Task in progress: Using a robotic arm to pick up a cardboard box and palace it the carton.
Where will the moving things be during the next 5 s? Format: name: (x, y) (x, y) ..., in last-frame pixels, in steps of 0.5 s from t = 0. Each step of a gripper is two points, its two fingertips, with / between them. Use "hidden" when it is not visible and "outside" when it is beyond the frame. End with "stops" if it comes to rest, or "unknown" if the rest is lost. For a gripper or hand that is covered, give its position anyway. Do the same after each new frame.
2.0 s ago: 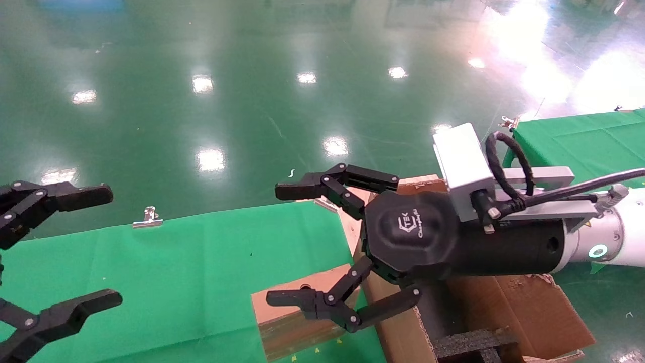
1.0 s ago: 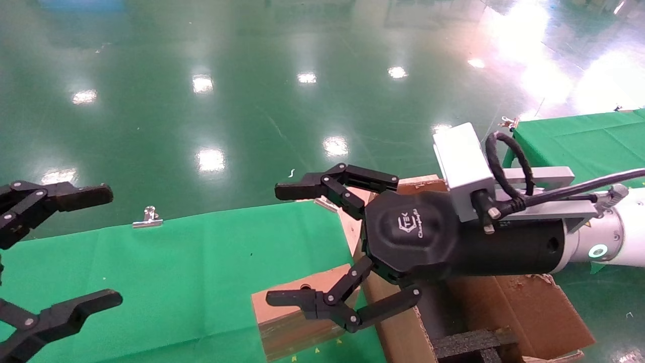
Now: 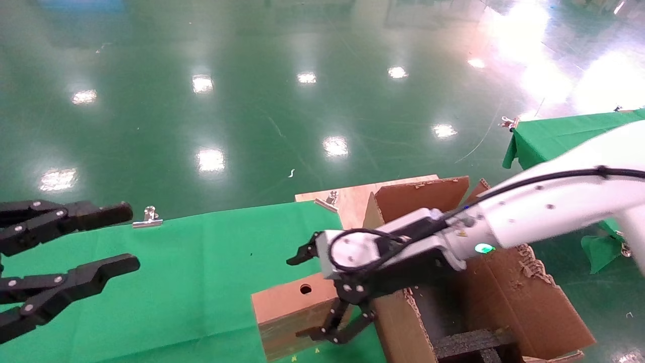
small brown cardboard box: (307, 312) (307, 312) (307, 312) (307, 312) (307, 312) (305, 277) (341, 165) (446, 167) (506, 211) (514, 230) (515, 240)
robot's left gripper: (54, 280)/(48, 224) (59, 258)/(57, 239) (59, 251)/(59, 246) (59, 258)/(57, 240) (53, 280)/(47, 224) (40, 301)/(33, 213) (35, 309)/(28, 210) stops
robot's right gripper: (300, 331)/(290, 273) (316, 324)/(301, 276) (325, 321)/(307, 277) (323, 319)/(307, 280) (318, 313)/(308, 289) (315, 265)/(312, 253) (350, 161)/(349, 150) (451, 155)/(452, 144) (524, 210)/(526, 200) (525, 219)/(527, 210) (516, 228)/(522, 223)

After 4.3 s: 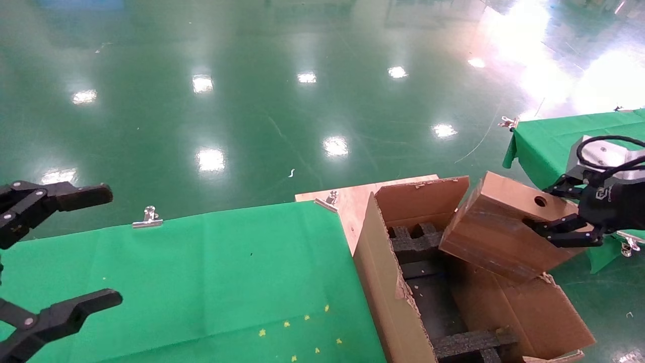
small brown cardboard box: (514, 226) (515, 236) (515, 246) (516, 256) (503, 263) (492, 271) (487, 282) (484, 293) (482, 297) (481, 297) (476, 297)
robot's right gripper: (529, 219)/(531, 210) (518, 223)/(523, 216) (523, 234)/(531, 231) (521, 239)/(529, 237) (508, 246)/(514, 244) (496, 253)/(502, 251) (488, 274)/(493, 273) (484, 294)/(489, 293) (479, 298)/(484, 296) (478, 291)/(487, 288) (476, 272)/(498, 266)

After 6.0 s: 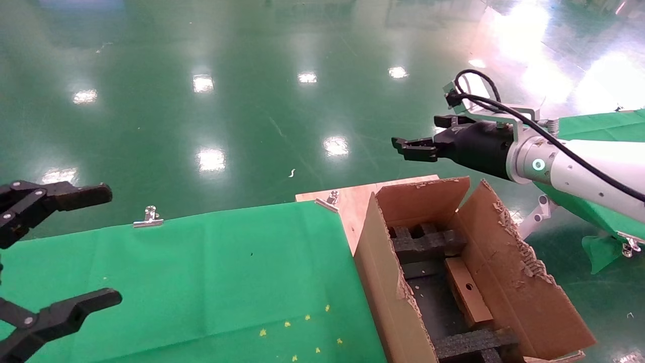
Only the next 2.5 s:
robot's right gripper: (401, 141)/(434, 123) (389, 154)/(420, 136) (355, 189)/(382, 167) (314, 223)/(335, 191) (277, 259)/(290, 203) (272, 297)/(273, 207)

